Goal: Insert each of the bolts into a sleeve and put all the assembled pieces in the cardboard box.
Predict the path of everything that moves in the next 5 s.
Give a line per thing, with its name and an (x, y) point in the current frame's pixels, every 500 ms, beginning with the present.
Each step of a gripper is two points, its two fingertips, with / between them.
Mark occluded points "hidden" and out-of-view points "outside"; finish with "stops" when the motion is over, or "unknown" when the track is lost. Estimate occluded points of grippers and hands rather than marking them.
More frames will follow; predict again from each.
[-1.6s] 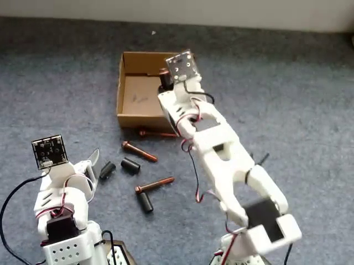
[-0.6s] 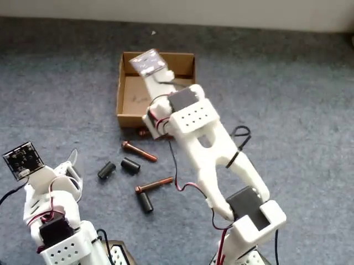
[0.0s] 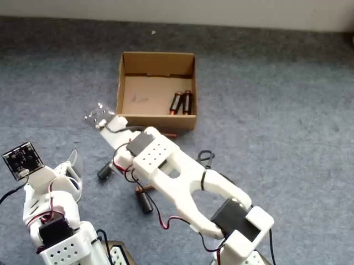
black sleeve: hidden hidden hidden hidden (212, 149) (216, 147) (217, 146) (217, 146) (216, 146) (206, 144) (191, 139)
copper bolt: hidden hidden hidden (139, 151) (139, 151) (139, 151) (136, 151) (133, 151) (128, 149) (119, 132) (126, 108)
left gripper: (47, 162)/(76, 149) (47, 162)/(76, 149) (47, 162)/(76, 149) (55, 151)/(87, 140) (83, 139)/(120, 136) (110, 143)/(143, 140) (118, 148)/(143, 144) (122, 151)/(138, 147) (123, 150)/(132, 147) (114, 131)/(123, 129) (121, 110)/(132, 109)
right gripper: (126, 171)/(137, 158) (127, 169)/(135, 159) (127, 168)/(134, 159) (158, 155)/(166, 149) (200, 152)/(209, 150) (211, 150)/(221, 150) (212, 150)/(222, 150) (212, 150)/(222, 150) (210, 150)/(221, 150) (200, 147)/(211, 146) (184, 143)/(197, 140)

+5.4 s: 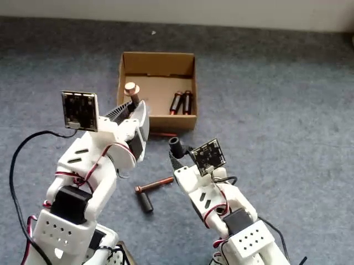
black sleeve: (176, 147) (164, 149) (166, 148) (166, 144) (164, 145) (163, 145) (188, 140) (179, 112) (171, 84) hidden hidden
copper bolt: (135, 99) (153, 108) (157, 121) (157, 124) (155, 129) (164, 144) (188, 140) (180, 113) (171, 86) hidden hidden
left gripper: (131, 102)/(143, 100) (149, 109)/(160, 109) (152, 120)/(163, 121) (152, 123)/(164, 124) (150, 129)/(163, 130) (126, 126)/(156, 129) (71, 153)/(97, 142) (67, 159)/(90, 152) (64, 165)/(83, 162) (64, 165)/(83, 162) (58, 166)/(77, 162)
right gripper: (170, 151)/(183, 146) (158, 153)/(171, 146) (160, 153)/(172, 145) (158, 149)/(170, 137) (157, 150)/(169, 139) (155, 149)/(172, 138) (180, 141)/(197, 139) (173, 115)/(187, 113) (165, 89)/(177, 87) (174, 102)/(186, 99) (174, 111)/(190, 107)

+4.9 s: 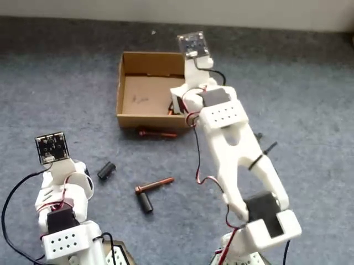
black sleeve: (145, 202) (145, 202) hidden hidden hidden hidden hidden hidden (225, 142) (246, 137) (247, 137)
left gripper: (64, 165)/(83, 162) (36, 173)/(53, 165) (35, 172)/(51, 164) (34, 172)/(50, 162) (34, 172)/(50, 162) (34, 172)/(50, 162) (50, 161)/(68, 154) (66, 151)/(87, 146) (103, 151)/(125, 154) (145, 166)/(165, 177) (150, 179)/(165, 189)
right gripper: (176, 102)/(192, 98) (166, 151)/(181, 144) (153, 180)/(168, 173) (141, 205)/(155, 197) (129, 198)/(144, 188) (139, 205)/(152, 199) (164, 183)/(176, 180) (189, 160)/(201, 161) (218, 142)/(230, 146) (240, 135)/(252, 141) (241, 135)/(253, 141)

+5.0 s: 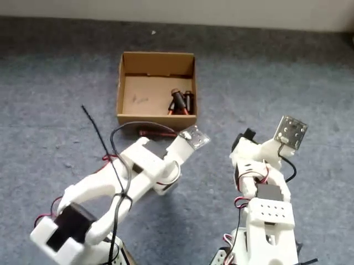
copper bolt: hidden hidden (157, 177) (141, 168) (133, 166) (133, 166) (133, 166) (134, 165) (137, 160) (146, 152) (150, 149)
left gripper: (150, 179)/(165, 189) (154, 180)/(161, 187) (153, 173)/(163, 177) (133, 164)/(145, 164) (113, 148)/(133, 148) (105, 142)/(125, 156) (118, 150)/(124, 170) (128, 156)/(129, 176) (132, 153)/(135, 173) (141, 144)/(149, 162) (146, 141)/(153, 158)

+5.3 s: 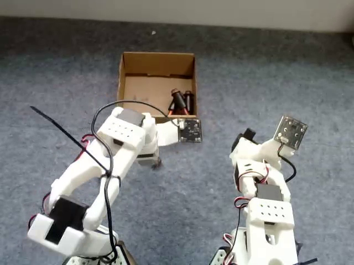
black sleeve: (247, 137) (247, 137) (247, 137) (247, 137) (245, 135) (241, 133) hidden hidden hidden hidden hidden
copper bolt: (150, 149) (151, 149) (151, 149) hidden hidden hidden hidden hidden (155, 120) (157, 122) (156, 123)
left gripper: (147, 144)/(149, 161) (147, 143)/(147, 160) (151, 145)/(150, 158) (156, 141)/(157, 150) (158, 123)/(164, 131) (156, 110)/(167, 117) (156, 108)/(169, 114) (156, 106)/(172, 112) (157, 106)/(175, 112) (159, 108)/(177, 113) (158, 109)/(177, 115)
right gripper: (241, 135)/(253, 141) (241, 135)/(253, 141) (241, 135)/(253, 141) (241, 135)/(253, 141) (238, 134)/(250, 139) (221, 135)/(235, 137) (192, 141)/(206, 138) (163, 147)/(177, 139) (146, 151)/(159, 140) stops

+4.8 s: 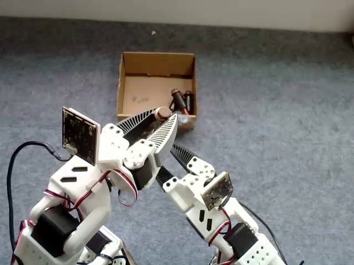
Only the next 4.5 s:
black sleeve: hidden hidden hidden (162, 136) (168, 133) (194, 122) (210, 120) stops
copper bolt: (157, 122) (156, 125) (148, 123) (123, 122) (126, 153) (120, 153) (120, 153) (120, 153) (121, 153) hidden
left gripper: (159, 108)/(177, 114) (158, 111)/(176, 116) (148, 111)/(166, 115) (120, 106)/(136, 108) (127, 106)/(145, 109) (115, 108)/(131, 113) (118, 122)/(125, 138) (122, 141)/(122, 158) (124, 150)/(122, 158) (124, 140)/(126, 149)
right gripper: (146, 151)/(159, 140) (146, 151)/(159, 140) (148, 149)/(161, 138) (156, 142)/(169, 131) (161, 139)/(175, 129) (187, 127)/(201, 120) (202, 123)/(217, 118) stops

